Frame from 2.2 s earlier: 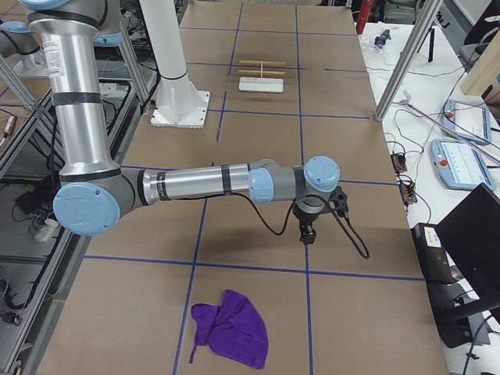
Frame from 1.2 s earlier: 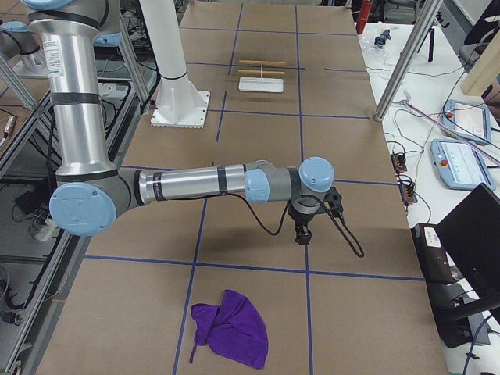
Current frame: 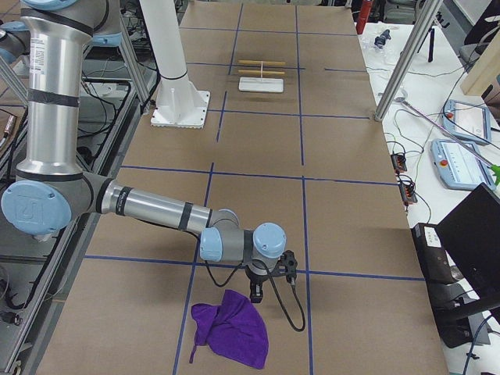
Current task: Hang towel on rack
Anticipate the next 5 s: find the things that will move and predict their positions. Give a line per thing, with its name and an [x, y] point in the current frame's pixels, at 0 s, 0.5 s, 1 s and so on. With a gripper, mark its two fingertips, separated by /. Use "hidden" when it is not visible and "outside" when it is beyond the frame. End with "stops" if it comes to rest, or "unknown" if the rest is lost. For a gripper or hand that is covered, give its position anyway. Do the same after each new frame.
purple towel: [232, 329] [232, 329] [232, 329] [232, 329] [239, 322] [257, 272] [280, 172] [277, 126] [274, 95] [272, 87] [270, 81]
left gripper: [255, 303]/[257, 298] [239, 314]/[241, 309] [225, 325]/[226, 319] [221, 327]/[222, 323] [235, 306]/[235, 303] [257, 250]/[258, 248] [281, 156]/[283, 155] [279, 108]/[280, 106] [276, 75]/[278, 74] [273, 69]/[275, 68] [270, 63]/[273, 63]
right gripper: outside outside outside outside outside outside [297, 16]/[300, 15] [296, 33]/[299, 31] [294, 46]/[298, 44] [290, 53]/[294, 52] [287, 60]/[290, 58]

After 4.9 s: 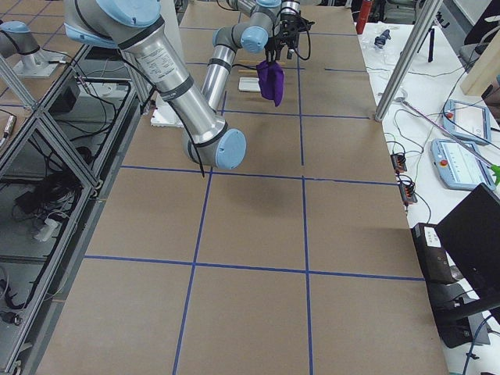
purple towel: [270, 81] [270, 81] [269, 81] [269, 80] [269, 75] [273, 72] stops
left gripper: [270, 63]/[273, 63] [270, 64]/[272, 63] [269, 64]/[272, 63] [268, 67]/[272, 65] [269, 82]/[272, 80] [276, 94]/[279, 93] [277, 97]/[280, 96] [279, 103]/[282, 102] [285, 118]/[289, 117] [294, 149]/[297, 148] [303, 210]/[308, 208]
right gripper: [287, 59]/[291, 58] [284, 61]/[287, 60] [280, 63]/[283, 61] [276, 64]/[280, 62] [273, 57]/[276, 56] [276, 51]/[279, 51] [277, 51]/[280, 50] [279, 48]/[282, 48] [283, 41]/[287, 40] [287, 36]/[291, 35] outside

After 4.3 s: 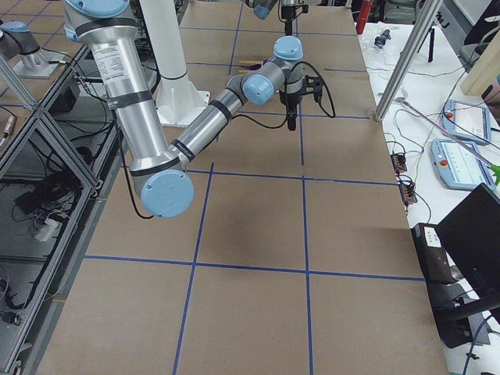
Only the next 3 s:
left gripper: [291, 131]/[294, 130] [300, 192]/[305, 190] [310, 252]/[315, 250] [315, 279]/[322, 277] [317, 278]/[324, 277] [319, 278]/[326, 277] [323, 273]/[330, 272]

